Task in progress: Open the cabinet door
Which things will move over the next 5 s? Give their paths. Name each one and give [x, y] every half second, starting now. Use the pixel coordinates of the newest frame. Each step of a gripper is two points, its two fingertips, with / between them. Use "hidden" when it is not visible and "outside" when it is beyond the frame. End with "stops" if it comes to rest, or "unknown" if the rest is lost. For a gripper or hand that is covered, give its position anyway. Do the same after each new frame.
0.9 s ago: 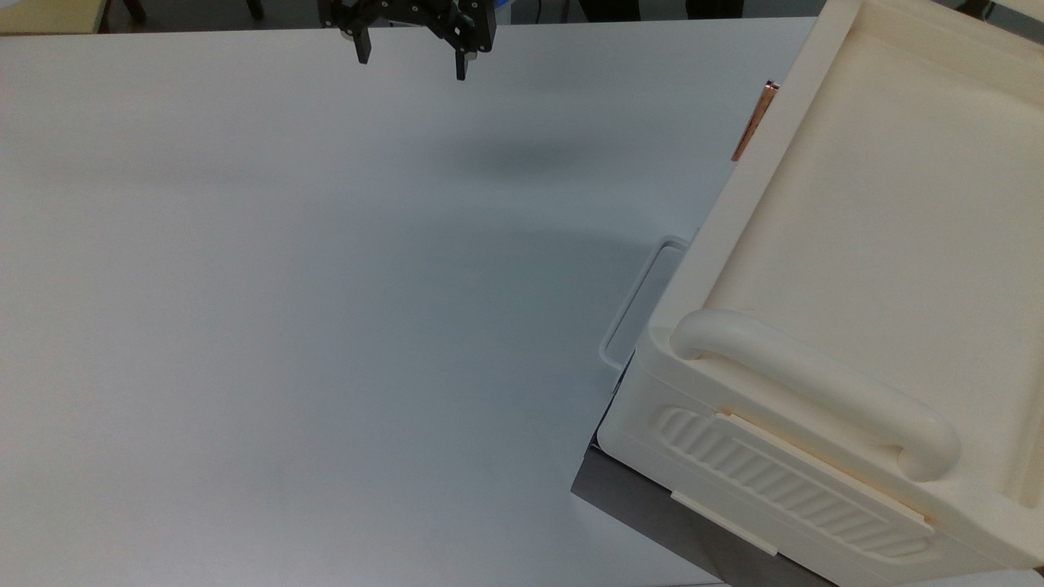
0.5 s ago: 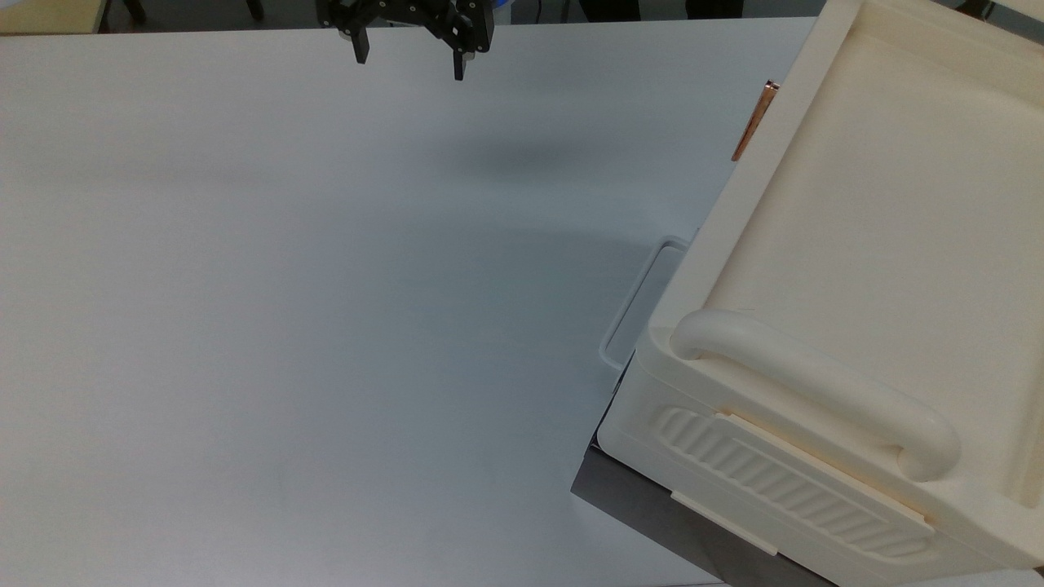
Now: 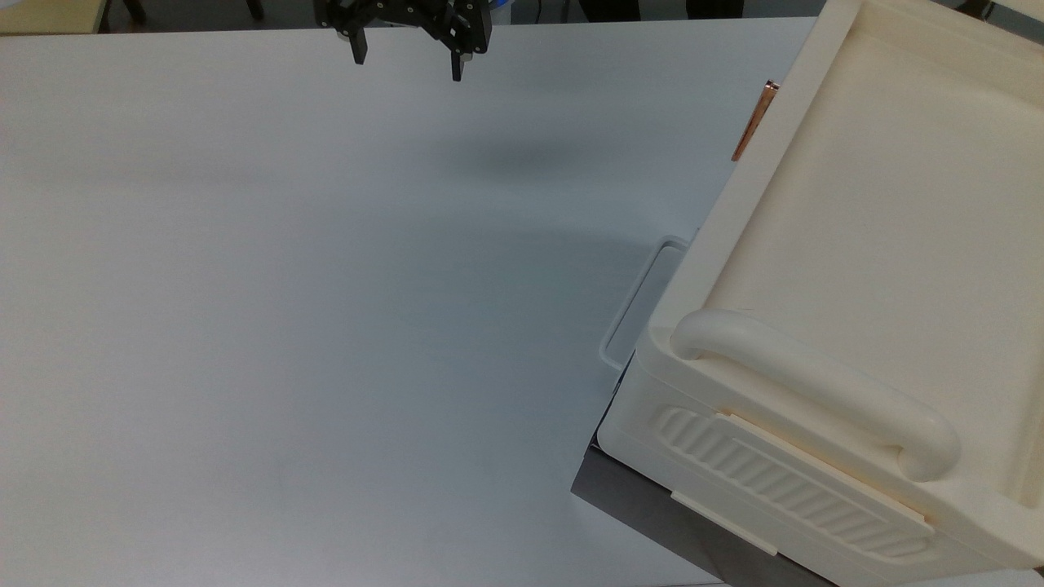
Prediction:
gripper: [369, 62]/[457, 76] [403, 64]/[497, 50] [587, 92]/[676, 55] [694, 117]/[759, 73] [724, 122]/[755, 95] [733, 128]/[746, 117] [730, 131]/[746, 117] [728, 133]/[748, 115] [730, 132]/[751, 113] [747, 126]/[763, 111] [748, 127]/[757, 118]

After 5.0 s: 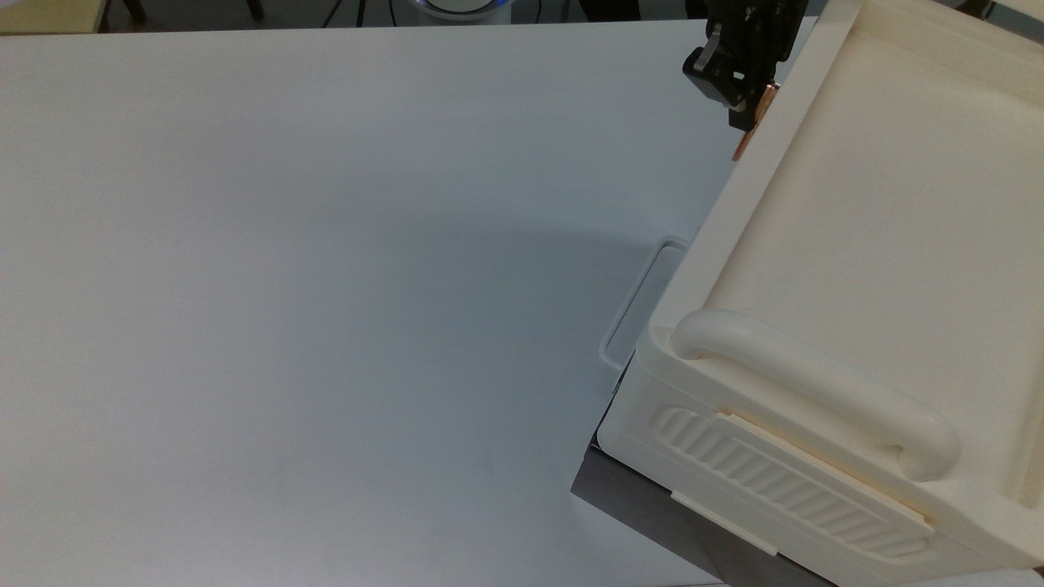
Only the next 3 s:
cream cabinet door with copper handle: [728, 199] [655, 199] [545, 239] [486, 302] [475, 315] stops
gripper: [747, 126]/[756, 118] [650, 100]/[663, 90] [389, 51]/[466, 23] [333, 8]/outside [351, 75]/[451, 66] [354, 84]/[447, 90] [297, 44]/[389, 55]

